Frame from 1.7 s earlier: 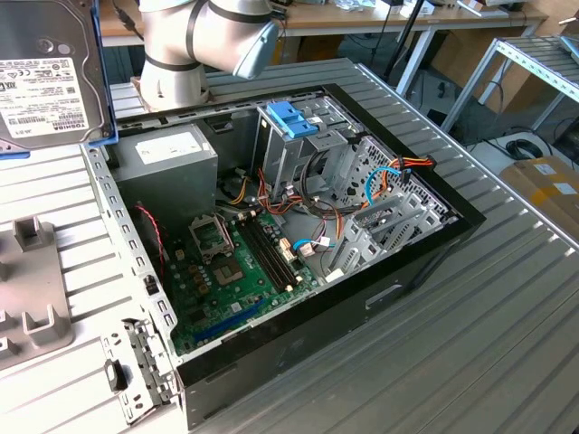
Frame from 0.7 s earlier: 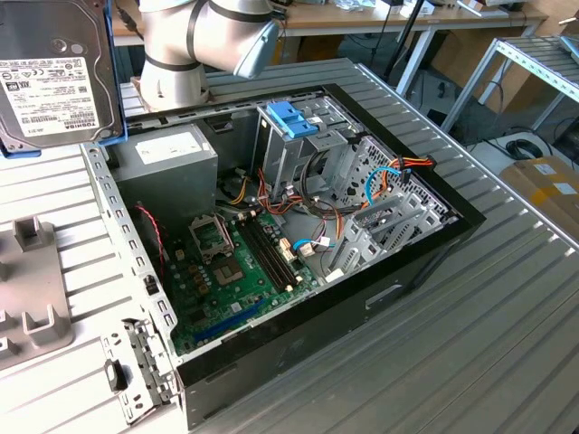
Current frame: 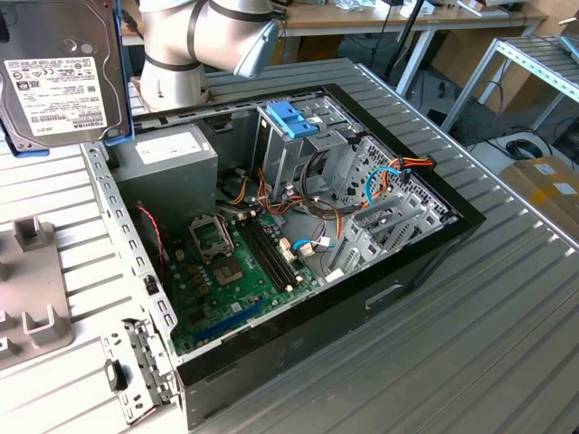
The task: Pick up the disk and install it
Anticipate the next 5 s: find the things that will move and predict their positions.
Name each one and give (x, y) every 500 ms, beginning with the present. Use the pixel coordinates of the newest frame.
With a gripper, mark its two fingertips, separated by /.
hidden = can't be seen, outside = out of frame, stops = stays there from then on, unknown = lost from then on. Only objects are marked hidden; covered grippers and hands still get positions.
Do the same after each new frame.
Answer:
hard disk in blue caddy: (52, 68) (58, 68) (64, 68) (70, 67) (75, 67) (81, 67) (86, 67) (93, 66) (98, 66) (102, 66) (107, 65)
gripper: (0, 29)/(4, 48) (8, 29)/(12, 48) (16, 29)/(20, 48) (24, 28)/(28, 48) (30, 28)/(35, 47) (37, 28)/(42, 47) (43, 28)/(49, 47) (51, 28)/(57, 47) (56, 28)/(62, 47) (62, 28)/(69, 46) (68, 28)/(74, 46)

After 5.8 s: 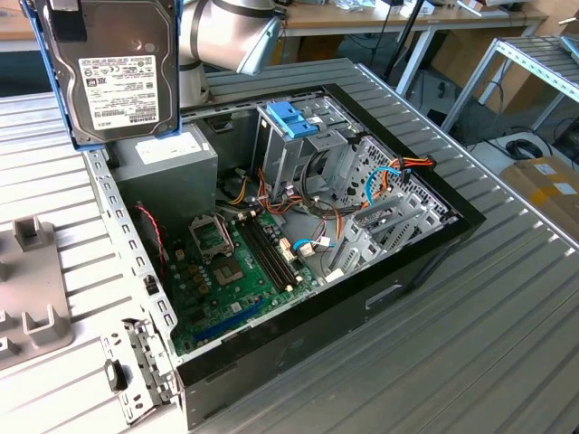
hard disk in blue caddy: (114, 65) (119, 65) (124, 65) (128, 64) (133, 64) (138, 64) (142, 64) (147, 63) (152, 63) (155, 63) (158, 63)
gripper: (75, 28)/(81, 46) (80, 28)/(87, 46) (86, 28)/(93, 46) (91, 29)/(98, 46) (97, 29)/(104, 45) (102, 29)/(110, 45) (107, 29)/(115, 45) (113, 29)/(121, 45) (118, 29)/(126, 45) (121, 29)/(130, 45) (125, 29)/(134, 45)

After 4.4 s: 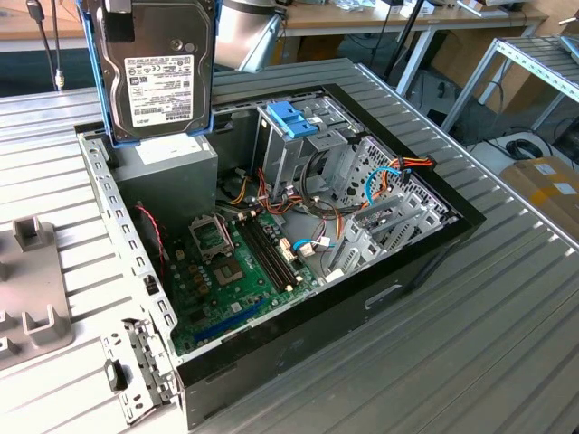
hard disk in blue caddy: (155, 63) (158, 63) (159, 64) (161, 66) (162, 68) (163, 70) (164, 72) (165, 73) (167, 75) (168, 77) (169, 80)
gripper: (121, 29)/(129, 45) (125, 29)/(133, 45) (126, 30)/(135, 46) (127, 32)/(136, 48) (129, 34)/(137, 50) (130, 35)/(138, 51) (131, 37)/(140, 54) (132, 39)/(141, 56) (134, 41)/(142, 58) (135, 43)/(144, 60) (136, 45)/(145, 62)

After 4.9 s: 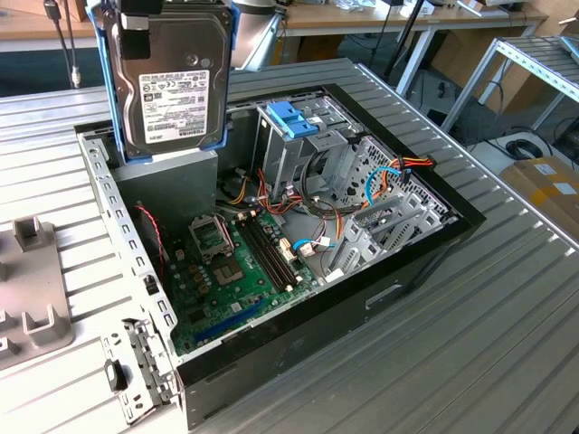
hard disk in blue caddy: (169, 80) (170, 81) (172, 83) (173, 85) (175, 88) (177, 90) (179, 92) (181, 95) (182, 97) (184, 100) (186, 103)
gripper: (136, 45)/(145, 62) (137, 47)/(147, 64) (139, 49)/(148, 66) (140, 51)/(149, 69) (142, 53)/(151, 71) (143, 55)/(153, 73) (145, 57)/(154, 76) (146, 60)/(156, 79) (148, 63)/(158, 82) (150, 66)/(160, 85) (152, 68)/(162, 88)

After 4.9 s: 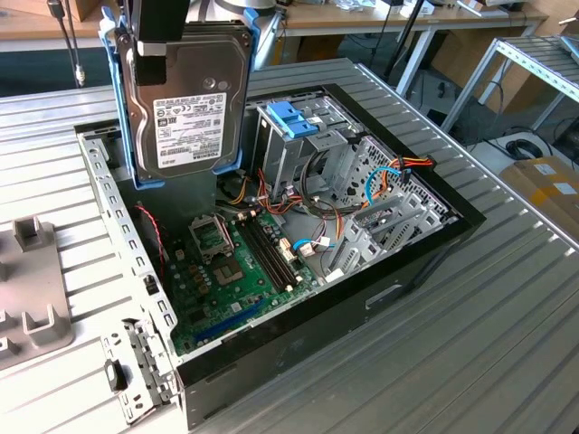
hard disk in blue caddy: (185, 102) (187, 105) (189, 108) (190, 110) (192, 112) (193, 115) (195, 117) (198, 121) (200, 124) (207, 131) (221, 144)
gripper: (152, 68)/(162, 87) (153, 70)/(163, 90) (155, 73)/(166, 93) (157, 76)/(168, 96) (159, 79)/(170, 99) (160, 81)/(171, 102) (162, 83)/(173, 104) (164, 86)/(175, 108) (167, 90)/(178, 112) (177, 105)/(189, 128) (191, 112)/(204, 135)

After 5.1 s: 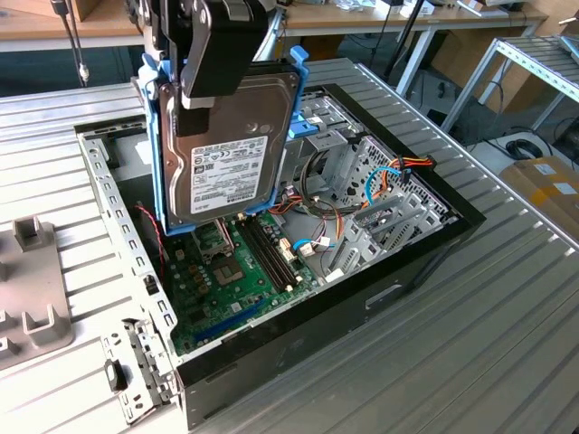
hard disk in blue caddy: (224, 146) (227, 146) (230, 146) (232, 146) (235, 146) (239, 146) (242, 145) (245, 144) (248, 144) (251, 143) (255, 143)
gripper: (191, 112)/(205, 135) (194, 111)/(207, 135) (196, 111)/(210, 135) (199, 111)/(212, 134) (202, 111)/(216, 134) (205, 110)/(219, 134) (209, 110)/(223, 133) (212, 110)/(226, 132) (215, 109)/(229, 132) (219, 109)/(233, 131) (224, 108)/(238, 130)

